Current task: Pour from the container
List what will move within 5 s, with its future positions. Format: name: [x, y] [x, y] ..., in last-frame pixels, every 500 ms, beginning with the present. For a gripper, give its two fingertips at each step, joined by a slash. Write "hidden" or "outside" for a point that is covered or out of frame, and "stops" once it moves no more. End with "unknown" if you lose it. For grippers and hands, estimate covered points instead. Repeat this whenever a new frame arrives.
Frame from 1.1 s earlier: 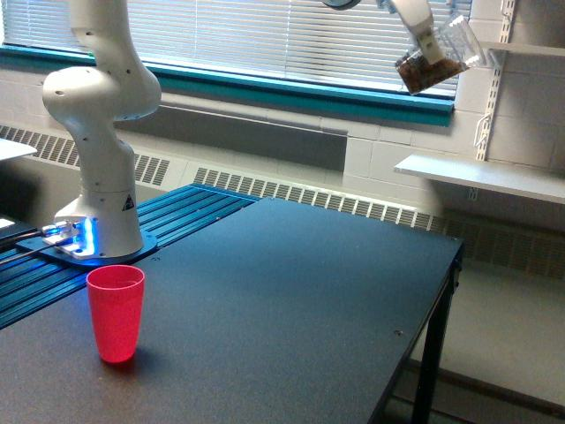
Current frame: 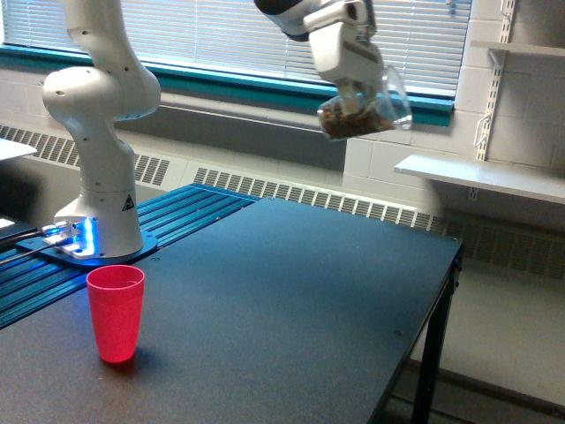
clear plastic container: [365, 107] [317, 119] [268, 132] [229, 140] [202, 146] [171, 151] [142, 160] [116, 173] [105, 186] [98, 199] [97, 212]
pile of almonds: [353, 122] [307, 130] [261, 139] [224, 146] [198, 152] [171, 158] [146, 167] [122, 179] [110, 190] [104, 201] [103, 213]
gripper: [358, 118]/[359, 118] [302, 126]/[305, 126] [253, 140]/[257, 141] [221, 147]/[225, 148] [196, 155]/[200, 155] [171, 158]/[176, 159] [144, 164]/[149, 165] [122, 176]/[127, 176] [111, 188]/[116, 189] [105, 199]/[110, 199] [102, 210]/[108, 211]

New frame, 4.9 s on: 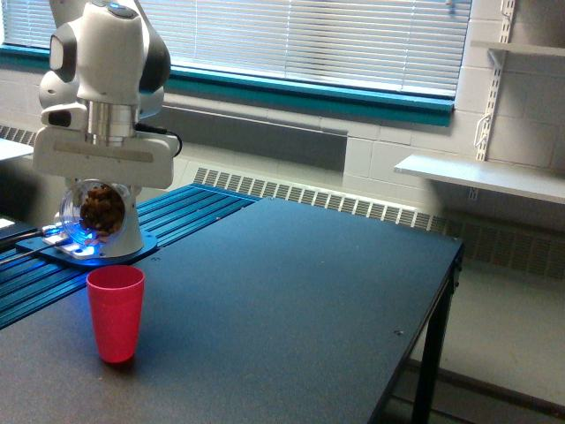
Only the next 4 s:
clear plastic container: [96, 209] [98, 223] [112, 229] [117, 231] [118, 231] [119, 230] [121, 229] [124, 227] [126, 226]
pile of almonds: [102, 210] [103, 223] [117, 231] [122, 234] [122, 239] [121, 252] [120, 279] [118, 314] [117, 342]
single almond: hidden [45, 345] [27, 344] stops
gripper: [103, 208]/[108, 209] [104, 218]/[110, 218] [116, 223]/[122, 223] [121, 224]/[127, 225] [121, 224]/[127, 225] [122, 222]/[127, 223] [124, 220]/[129, 221] [128, 217]/[133, 218] [128, 215]/[133, 216]

